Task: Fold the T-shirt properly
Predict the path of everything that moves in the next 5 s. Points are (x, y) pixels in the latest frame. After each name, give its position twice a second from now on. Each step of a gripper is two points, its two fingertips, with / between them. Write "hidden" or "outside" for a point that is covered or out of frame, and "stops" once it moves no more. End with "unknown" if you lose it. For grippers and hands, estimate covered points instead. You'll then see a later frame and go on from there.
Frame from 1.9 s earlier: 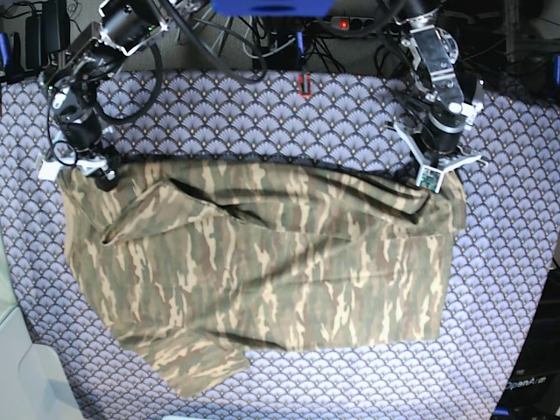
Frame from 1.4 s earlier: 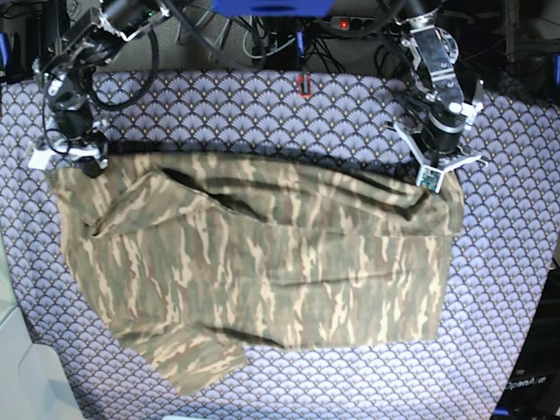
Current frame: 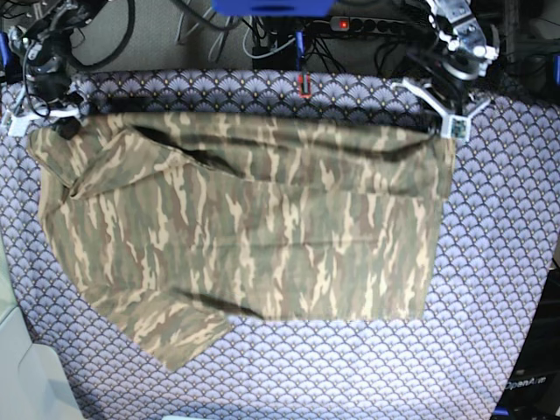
robot's left gripper: (430, 136)/(428, 136) (435, 130)/(434, 130) (443, 132)/(426, 129) (447, 123)/(429, 120) (456, 99)/(438, 95) (467, 119)/(448, 116) (462, 157)/(444, 151) (429, 182)/(411, 175) (420, 207)/(402, 199) (430, 211)/(411, 207) (451, 228)/(431, 225)
robot's right gripper: (69, 136)/(68, 135) (69, 122)/(68, 121) (63, 121)/(55, 114) (48, 114)/(39, 108) (45, 103)/(36, 97) (36, 120)/(26, 115) (49, 140)/(36, 139) (27, 163)/(13, 164) (33, 178)/(19, 179) (52, 206)/(38, 208) (63, 222)/(48, 225)

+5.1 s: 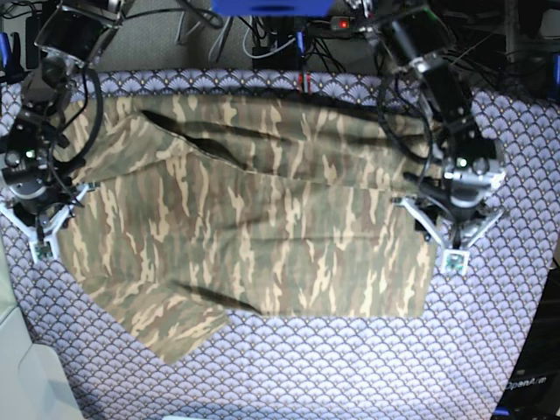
robot's left gripper: (446, 239)/(426, 236) (432, 255)/(413, 252) (422, 280)/(401, 278) (433, 306)/(406, 310) (449, 300)/(427, 311) (459, 296)/(438, 309) (441, 285)/(420, 297) (418, 288)/(396, 300) (407, 290)/(400, 293) (408, 284)/(407, 285) (406, 282)/(405, 283)
robot's right gripper: (66, 223)/(51, 225) (70, 237)/(56, 239) (76, 241)/(62, 243) (81, 240)/(68, 242) (80, 236)/(67, 239) (81, 230)/(68, 233) (81, 231)/(68, 234) (78, 232)/(65, 235) (78, 233)/(65, 236) (80, 238)/(67, 241) (105, 267)/(87, 273)

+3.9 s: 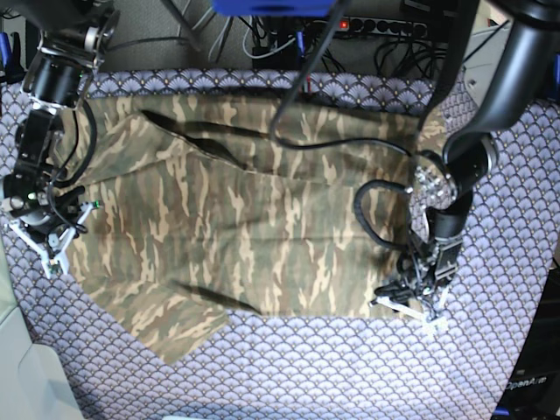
robot's left gripper: (408, 291)/(390, 299) (409, 286)/(408, 286) (406, 283)/(405, 283) (406, 282)/(405, 283) (406, 281)/(405, 281) (406, 279)/(405, 279) (406, 279)/(405, 279) (406, 279)/(405, 279) (403, 279)/(402, 280) (397, 271)/(396, 272) (398, 270)/(397, 270)
robot's right gripper: (78, 232)/(65, 235) (81, 234)/(68, 237) (98, 249)/(80, 255) (105, 275)/(88, 279) (76, 278)/(59, 280) (73, 256)/(54, 258) (74, 254)/(66, 255) (66, 256)/(65, 256) (44, 263)/(42, 263) (58, 254)/(39, 258) (55, 274)/(36, 271)

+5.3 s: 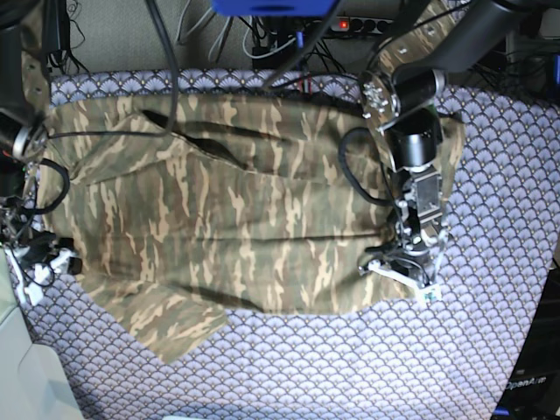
camouflage T-shirt: (236, 213) (236, 213) (236, 213) (236, 213) (234, 212) (231, 208) (227, 197) (224, 188) (222, 179) (221, 170) (222, 164)
robot's left gripper: (398, 270)/(397, 270) (398, 268)/(397, 269) (398, 268)/(396, 269) (397, 269)/(396, 269) (397, 269)/(396, 269) (394, 265)/(393, 265) (411, 244)/(410, 245) (428, 263)/(427, 264) (420, 240)/(419, 240) (426, 222)/(426, 223) (437, 212)/(436, 213)
robot's right gripper: (81, 271)/(62, 269) (51, 278)/(34, 271) (60, 255)/(43, 247) (75, 258)/(57, 252) (69, 255)/(66, 254) (49, 252)/(47, 252) (38, 242)/(37, 242) (25, 235)/(23, 235) (14, 203)/(12, 203) (10, 192)/(8, 192) (7, 183)/(5, 183)

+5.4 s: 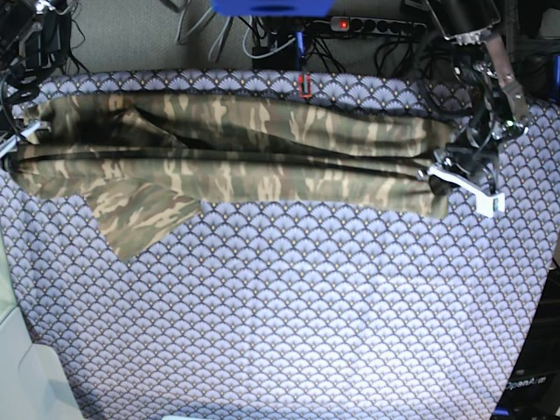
robot's left gripper: (435, 194)/(434, 195) (426, 202)/(425, 202) (429, 193)/(428, 194) (441, 175)/(423, 177) (456, 165)/(438, 168) (446, 168)/(428, 170) (440, 171)/(422, 173) (456, 166)/(438, 169) (458, 160)/(441, 164) (457, 170)/(438, 173) (465, 186)/(445, 189)
robot's right gripper: (11, 166)/(9, 166) (32, 151)/(30, 151) (33, 152)/(27, 152) (14, 160)/(3, 160) (26, 148)/(15, 150) (23, 162)/(12, 163) (31, 161)/(14, 162) (48, 196)/(31, 198) (57, 223)/(40, 226) (66, 223)/(49, 227) (70, 223)/(53, 228)

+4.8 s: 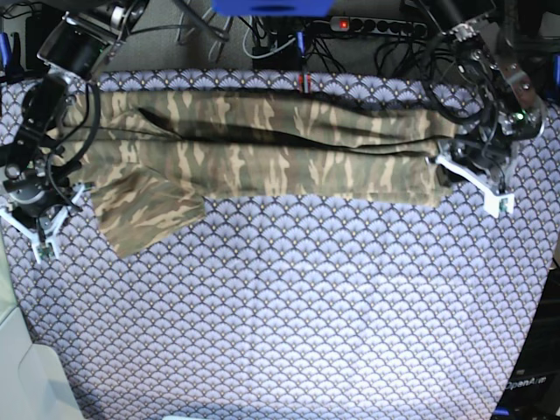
camouflage T-shirt: (228, 153) (228, 153) (228, 153) (228, 153) (228, 153) (228, 153) (227, 155) (229, 151) (234, 146) stops
robot's left gripper: (458, 180)/(438, 183) (457, 186)/(437, 189) (454, 185)/(434, 188) (449, 178)/(430, 181) (448, 177)/(428, 180) (447, 177)/(428, 181) (447, 181)/(428, 184) (447, 181)/(427, 185) (441, 183)/(422, 186) (433, 190)/(414, 192) (455, 185)/(435, 188)
robot's right gripper: (65, 221)/(48, 226) (84, 232)/(68, 237) (102, 232)/(87, 237) (107, 231)/(92, 235) (111, 220)/(96, 224) (113, 220)/(108, 221) (91, 239)/(90, 239) (66, 200)/(64, 201) (59, 161)/(57, 162) (41, 132)/(39, 132) (76, 115)/(68, 117)

